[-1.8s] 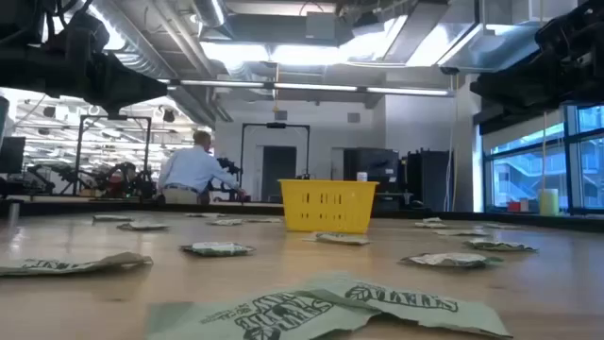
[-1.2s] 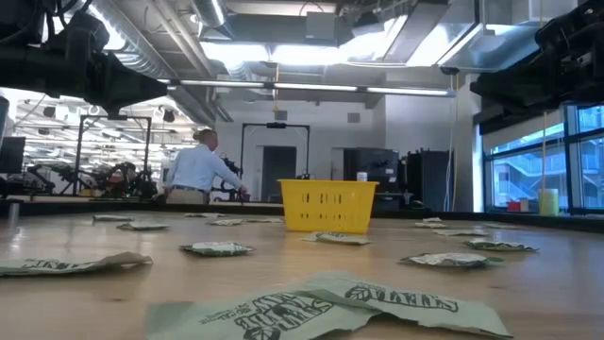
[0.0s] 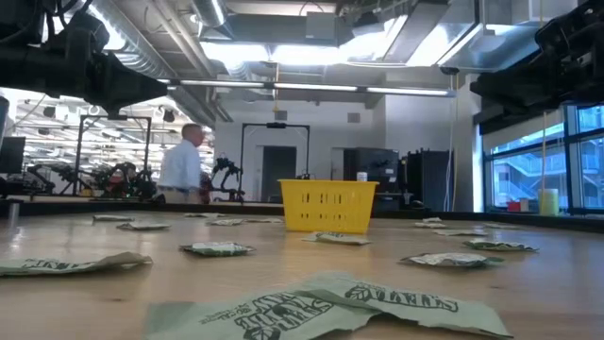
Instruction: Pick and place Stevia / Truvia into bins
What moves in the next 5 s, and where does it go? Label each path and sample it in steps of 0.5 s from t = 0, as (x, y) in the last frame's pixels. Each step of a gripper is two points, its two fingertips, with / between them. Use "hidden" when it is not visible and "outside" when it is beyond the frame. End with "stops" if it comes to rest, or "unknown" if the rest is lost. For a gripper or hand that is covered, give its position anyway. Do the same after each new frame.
robot's left gripper: (167, 92)/(166, 89) (167, 92)/(166, 89) (167, 92)/(166, 89) (167, 91)/(167, 88) (167, 91)/(167, 89) (168, 96)/(168, 93) (168, 104)/(169, 101) stops
robot's right gripper: (478, 82)/(472, 87) (478, 82)/(472, 87) (472, 85)/(468, 89) (466, 96)/(467, 100) (462, 111)/(464, 115) (447, 137)/(450, 143) (438, 175)/(442, 176) (429, 200)/(434, 201) (425, 199)/(437, 202) (431, 207)/(442, 210) (431, 230)/(441, 231)

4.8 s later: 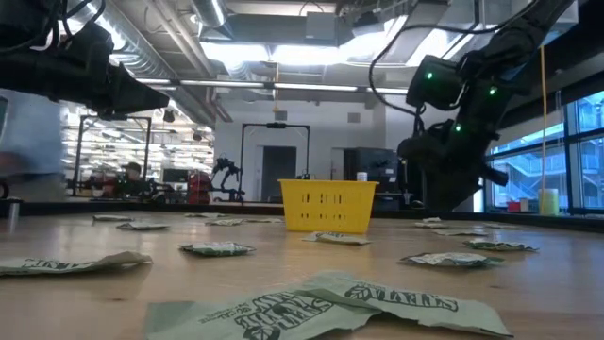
green stevia packet: (431, 225) (428, 221) (424, 218) (397, 193) (348, 173) (318, 173) hidden hidden hidden hidden hidden
robot's left gripper: (168, 104)/(169, 102) (167, 104)/(169, 102) (168, 104)/(169, 102) (168, 104)/(169, 102) (168, 106)/(169, 104) (169, 112)/(170, 110) (169, 114)/(170, 112) (186, 119)/(186, 116) (236, 154)/(238, 156) (257, 207)/(258, 209) (251, 228)/(252, 230)
robot's right gripper: (428, 216)/(437, 217) (434, 232)/(440, 232) (436, 227)/(436, 227) (395, 180)/(395, 180) (333, 132)/(334, 132) (320, 183)/(320, 183) (320, 189)/(322, 190) (321, 118)/(325, 122) (362, 84)/(365, 87) (364, 77)/(368, 81) (369, 82)/(372, 86)

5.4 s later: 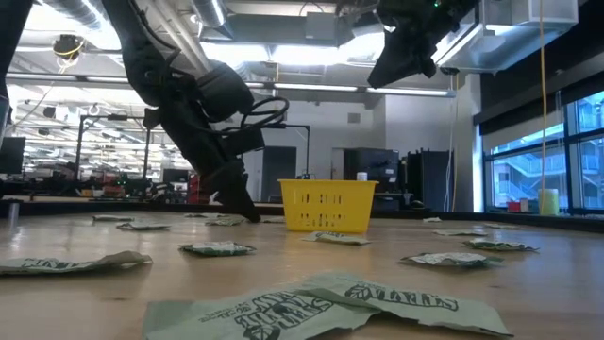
green stevia packet: (268, 221) (289, 162) (308, 127) (315, 175) hidden hidden hidden hidden hidden hidden hidden
green stevia packet: (460, 232) (460, 232) (460, 232) (460, 232) (460, 232) (460, 232) (460, 232) (448, 231) (439, 215) (394, 140) (349, 122)
robot's left gripper: (250, 230)/(250, 230) (266, 179)/(266, 179) (304, 132)/(304, 132) (314, 178)/(314, 178) (315, 180)/(315, 180) (323, 134)/(324, 132) (324, 116)/(325, 113) (324, 116)/(325, 114) (319, 122)/(320, 120) (293, 126)/(294, 124) (259, 116)/(259, 114)
robot's right gripper: (370, 83)/(373, 87) (371, 84)/(374, 87) (371, 84)/(374, 88) (415, 103)/(415, 107) (422, 99)/(422, 104) (439, 171)/(437, 173) (448, 219)/(445, 218) (449, 247)/(448, 245) (450, 232)/(450, 232) (391, 140)/(391, 140) (335, 105)/(335, 105)

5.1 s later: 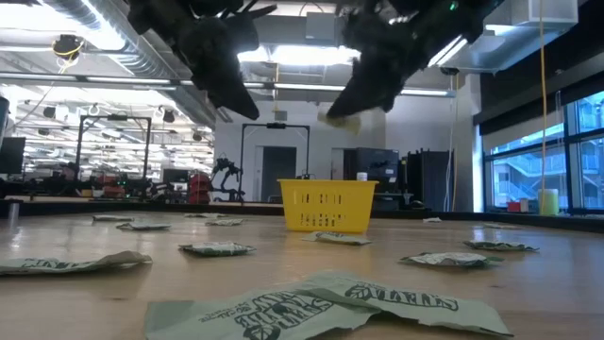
green stevia packet: (225, 222) (225, 222) (225, 222) (225, 222) (226, 222) (229, 220) (239, 199) (280, 126) (293, 146) hidden hidden
robot's left gripper: (257, 118)/(256, 115) (253, 121)/(252, 119) (245, 130)/(245, 129) (238, 142)/(237, 141) (237, 204)/(236, 204) (226, 231)/(226, 232) (228, 214)/(228, 214) (297, 112)/(297, 112) (302, 154)/(302, 154) (317, 175)/(317, 175) (315, 181)/(316, 179)
robot's right gripper: (329, 118)/(329, 118) (320, 188)/(320, 188) (320, 193)/(321, 193) (329, 156)/(331, 158) (336, 98)/(338, 103) (337, 99)/(339, 103) (339, 103)/(342, 107) (351, 114)/(353, 118) (353, 116)/(355, 119) stops

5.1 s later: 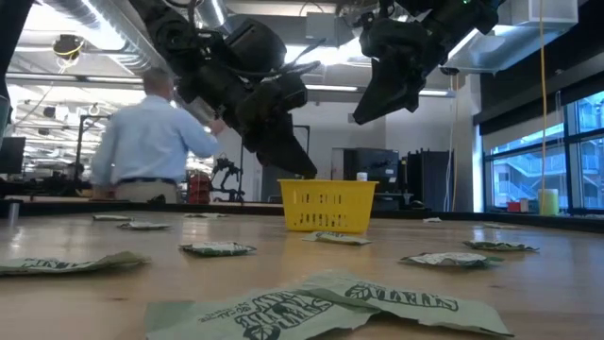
green stevia packet: (143, 226) (143, 226) (143, 226) (146, 226) (160, 216) (254, 147) hidden hidden hidden hidden hidden
robot's left gripper: (314, 175)/(315, 173) (254, 137)/(251, 135) (164, 192)/(157, 191) (150, 236)/(143, 236) (155, 230)/(154, 230) (272, 130)/(272, 130) (316, 163)/(316, 163) (320, 170)/(319, 170) (323, 114)/(324, 111) (332, 97)/(333, 92) (339, 62)/(339, 54)
robot's right gripper: (355, 118)/(358, 122) (356, 119)/(358, 123) (354, 117)/(356, 121) (354, 117)/(356, 121) (355, 118)/(357, 121) (356, 118)/(358, 122) (355, 118)/(357, 122) (356, 110)/(357, 115) (439, 112)/(429, 117) (485, 187)/(473, 187) (495, 253)/(484, 251)

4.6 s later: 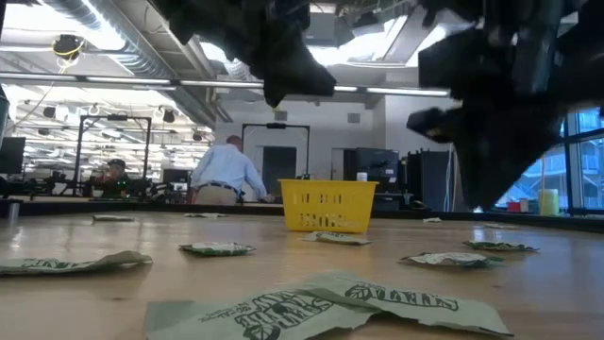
green stevia packet: (499, 246) (499, 246) (481, 206) (438, 156) (349, 103) hidden hidden hidden hidden hidden hidden
green stevia packet: (337, 238) (337, 238) (337, 238) (337, 238) (337, 238) (337, 238) (337, 238) (337, 238) (342, 238) (349, 239) (349, 241)
robot's left gripper: (334, 90)/(335, 84) (339, 61)/(339, 53) (339, 61)/(339, 53) (335, 59)/(335, 50) (283, 95)/(282, 85) (283, 103)/(283, 94) (287, 102)/(286, 94) (312, 118)/(313, 112) (323, 219)/(324, 219) (316, 257)/(317, 259) (312, 260)/(312, 260)
robot's right gripper: (484, 210)/(473, 208) (495, 254)/(484, 251) (491, 254)/(490, 254) (421, 136)/(421, 136) (333, 130)/(333, 130) (333, 189)/(333, 189) (333, 177)/(333, 175) (350, 50)/(351, 55) (368, 3)/(366, 13) (375, 12)/(373, 21) (376, 13)/(374, 22)

